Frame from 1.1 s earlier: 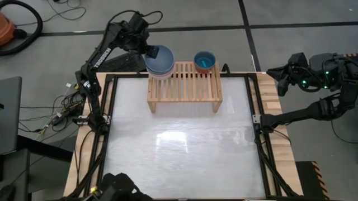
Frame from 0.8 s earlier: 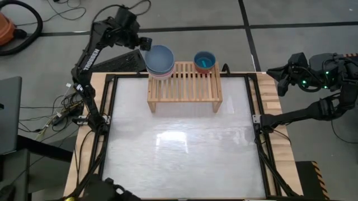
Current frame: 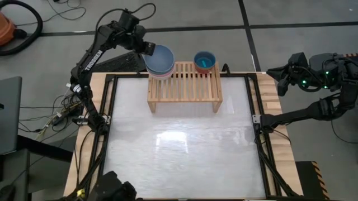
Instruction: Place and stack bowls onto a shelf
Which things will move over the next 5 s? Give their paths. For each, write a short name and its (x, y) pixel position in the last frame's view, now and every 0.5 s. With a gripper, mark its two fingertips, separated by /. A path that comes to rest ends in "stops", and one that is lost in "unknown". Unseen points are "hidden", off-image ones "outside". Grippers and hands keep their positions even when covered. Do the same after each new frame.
robot's left gripper: (152, 51)/(152, 51) (149, 52)/(149, 52) (175, 33)/(175, 33) (174, 42)/(174, 42) (176, 51)/(176, 51) (171, 46)/(171, 46) (163, 59)/(163, 59) (154, 59)/(154, 59) (150, 58)/(150, 58) (148, 41)/(148, 41) (151, 60)/(151, 60)
robot's right gripper: (267, 72)/(268, 71) (267, 72)/(268, 71) (267, 71)/(269, 70) (267, 71)/(269, 69) (267, 71)/(269, 69) (267, 71)/(269, 69) (267, 71)/(269, 69) (268, 71)/(269, 69) (268, 71)/(269, 69) (267, 71)/(269, 69) (294, 70)/(295, 68)

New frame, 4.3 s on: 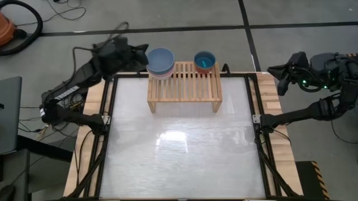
robot's left gripper: (148, 44)/(148, 44) (150, 49)/(150, 49) (146, 80)/(146, 80) (134, 92)/(134, 92) (138, 105)/(138, 105) (139, 114)/(139, 114) (141, 124)/(141, 124) stops
robot's right gripper: (267, 70)/(268, 68) (276, 70)/(278, 68) (289, 84)/(289, 82) (263, 94)/(263, 92) (240, 104)/(240, 103) (224, 115)/(224, 114) (224, 119)/(223, 117) stops

